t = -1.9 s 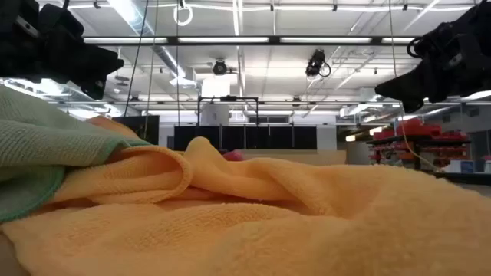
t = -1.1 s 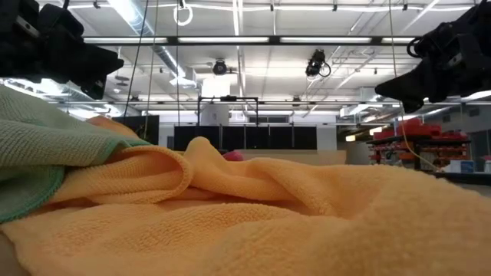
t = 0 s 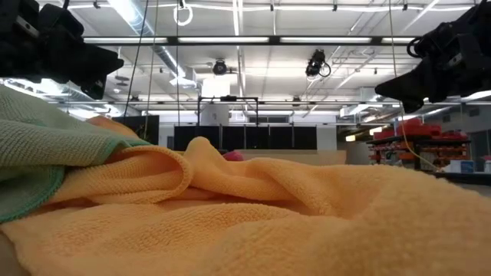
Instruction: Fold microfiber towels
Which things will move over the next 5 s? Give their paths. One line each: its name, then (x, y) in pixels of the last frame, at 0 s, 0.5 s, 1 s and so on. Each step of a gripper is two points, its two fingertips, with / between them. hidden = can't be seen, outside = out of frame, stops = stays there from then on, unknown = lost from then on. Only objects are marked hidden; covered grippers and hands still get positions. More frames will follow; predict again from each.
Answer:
orange microfiber towel: (134, 165) (134, 165) (134, 165) (134, 165) (134, 165) (134, 165) (134, 165) (140, 157) (167, 119) (270, 55) (322, 81)
second orange microfiber towel: (280, 221) (280, 221) (280, 221) (280, 221) (280, 221) (280, 221) (280, 221) (281, 221) (284, 221) (292, 221) (292, 221)
green microfiber towel: (48, 147) (48, 147) (48, 147) (48, 147) (48, 147) (48, 147) (48, 147) (52, 141) (77, 107) (138, 176) (138, 176)
robot's left gripper: (124, 67)/(118, 61) (124, 67)/(118, 61) (130, 49)/(126, 41) (125, 78)/(124, 75) (108, 126)/(101, 122) (117, 124)/(109, 121) (108, 142)/(100, 142) (95, 143)/(94, 143) outside outside outside
robot's right gripper: (377, 92)/(375, 94) (377, 92)/(375, 94) (374, 72)/(372, 74) (366, 83)/(363, 86) (357, 75)/(351, 82) (320, 86)/(315, 92) (318, 89)/(312, 95) (321, 88)/(315, 94) (355, 56)/(347, 65) (392, 31)/(382, 42) (429, 71)/(423, 75)

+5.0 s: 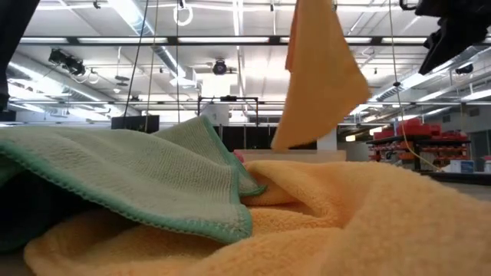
orange microfiber towel: (322, 81) (273, 116) (253, 127) (255, 131) (255, 132) (279, 134) (306, 114) (331, 102) (357, 146) (395, 161) (391, 161)
green microfiber towel: (138, 176) (138, 176) (138, 176) (138, 176) (138, 176) (138, 176) (138, 176) (138, 176) (138, 176) (138, 176) (77, 166)
robot's left gripper: outside (277, 2)/(277, 2) (249, 52)/(249, 52) (242, 57)/(242, 57) (242, 54)/(242, 53) (247, 48)/(247, 48) outside outside (320, 59)/(320, 59) (302, 136)/(297, 134) (200, 224)/(176, 236)
robot's right gripper: (429, 71)/(423, 75) (414, 82)/(407, 88) (389, 137)/(384, 150) (386, 172)/(389, 195) (395, 174)/(395, 195) (410, 147)/(410, 148) (401, 56)/(401, 56) (400, 15)/(400, 15) outside outside outside

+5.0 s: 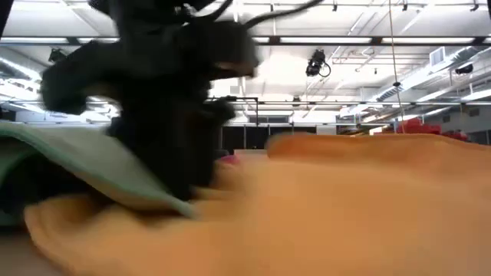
orange microfiber towel: (391, 161) (389, 173) (386, 186) (384, 196) (387, 199) (390, 199) (395, 200) (400, 202) (400, 202) (419, 199) (423, 198)
second orange microfiber towel: (284, 219) (239, 210) (193, 201) (157, 194) stops
green microfiber towel: (77, 166) (71, 165) (65, 163) (60, 163) stops
robot's left gripper: (200, 224)/(176, 236) (130, 144)/(115, 142) (254, 116)/(252, 111) (312, 187)/(313, 188) (350, 142)/(350, 142) (318, 176)/(317, 176) (312, 180)/(312, 180) (324, 141)/(323, 141) (297, 195)/(296, 195) (289, 179)/(288, 180) (322, 160)/(322, 160)
robot's right gripper: outside outside outside (473, 183)/(473, 183) outside outside outside outside (395, 187)/(395, 187) (412, 184)/(412, 184) (444, 138)/(444, 138)

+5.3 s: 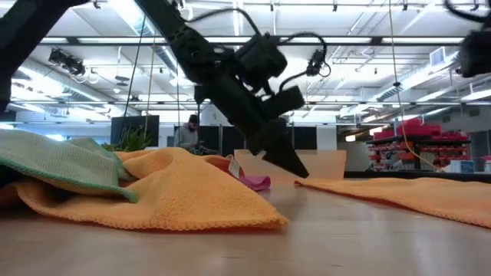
orange microfiber towel: (423, 198) (415, 198) (399, 199) (399, 199) (399, 199) (399, 199) (399, 199) (398, 198) (397, 198) (397, 198) (392, 173)
robot's left gripper: (306, 176)/(307, 176) (292, 170)/(292, 170) (285, 88)/(285, 87) (306, 155)/(295, 145) (323, 141)/(299, 121) (323, 191)/(307, 183) (319, 187)/(313, 184) (320, 183)/(319, 182) (318, 180)/(317, 179) stops

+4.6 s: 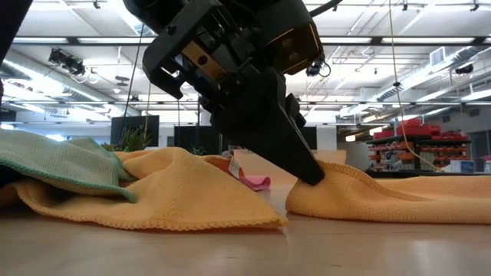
orange microfiber towel: (397, 198) (390, 167) (390, 122) (389, 148) (389, 179) (392, 176) (393, 176) (394, 185) (394, 193) (387, 198) (380, 202)
robot's left gripper: (318, 179)/(318, 179) (322, 158)/(321, 157) outside (333, 71)/(333, 70) (326, 126)/(326, 126) (323, 127)/(323, 127) (321, 128)/(323, 127) (321, 130)/(326, 128) (335, 161)/(336, 161) (311, 204)/(311, 204) (317, 116)/(317, 116)
robot's right gripper: outside outside outside outside outside outside outside outside outside outside (439, 130)/(439, 130)

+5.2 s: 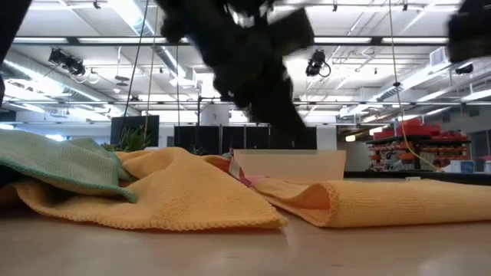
orange microfiber towel: (380, 202) (395, 203) (395, 201) (398, 201) (411, 200) (416, 201) (420, 202) (426, 204) (437, 203) stops
robot's left gripper: (315, 143)/(315, 143) (303, 194)/(303, 194) (360, 124)/(360, 124) (298, 185)/(297, 185) (328, 159)/(325, 159) (323, 164)/(322, 164) (323, 166)/(321, 166) (325, 165)/(324, 164) (332, 174)/(331, 174) (381, 172)/(373, 179) (464, 121)/(457, 155)
robot's right gripper: outside outside (424, 124)/(424, 124) (489, 181)/(489, 182) outside outside outside outside outside outside outside

